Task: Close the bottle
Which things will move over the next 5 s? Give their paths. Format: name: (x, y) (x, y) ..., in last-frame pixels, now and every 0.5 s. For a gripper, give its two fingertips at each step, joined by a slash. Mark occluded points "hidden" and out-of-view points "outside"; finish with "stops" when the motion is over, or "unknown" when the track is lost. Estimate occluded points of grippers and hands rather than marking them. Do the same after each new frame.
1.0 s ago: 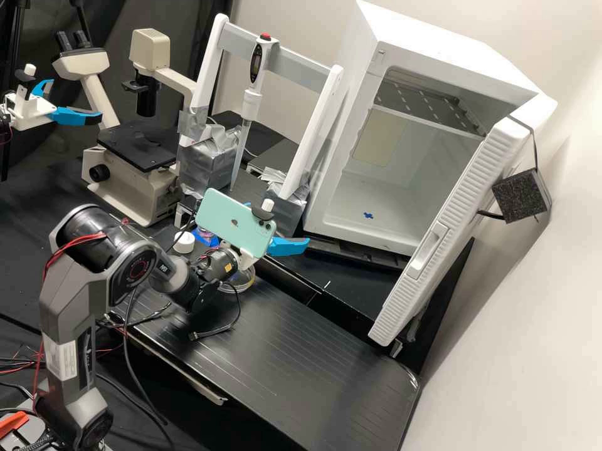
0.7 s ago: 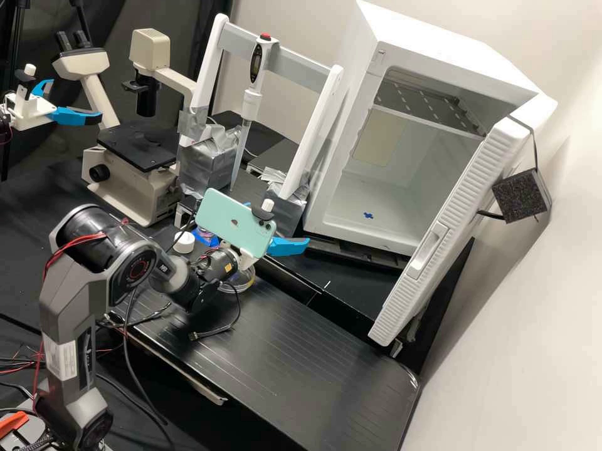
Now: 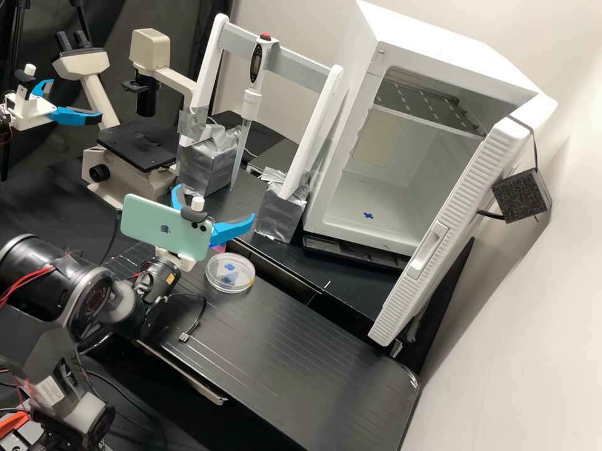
white bottle cap: hidden hidden hidden hidden hidden hidden hidden (192, 225) (199, 209) (208, 207) (208, 213)
robot's right gripper: (255, 220)/(181, 189) (231, 233)/(155, 212) (211, 228)/(198, 224) (210, 229)/(196, 224) (204, 230)/(190, 225) (198, 231)/(184, 227) (198, 230)/(184, 226) (205, 226)/(190, 221) (213, 200)/(198, 195) (223, 202)/(209, 197) (222, 206)/(208, 201)

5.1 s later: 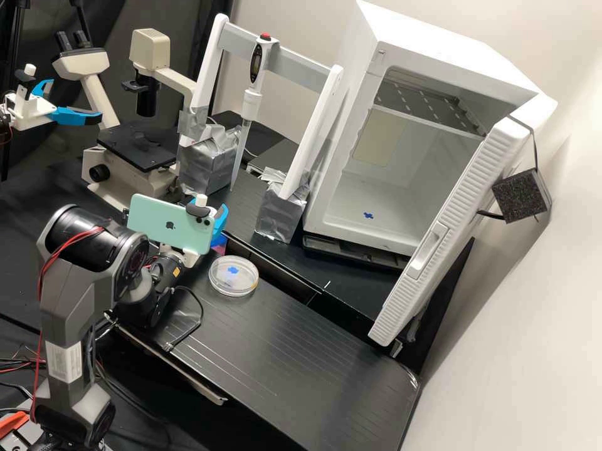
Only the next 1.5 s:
robot's right gripper: (223, 206)/(209, 201) (221, 210)/(208, 205) (248, 225)/(175, 199) (258, 225)/(183, 193)

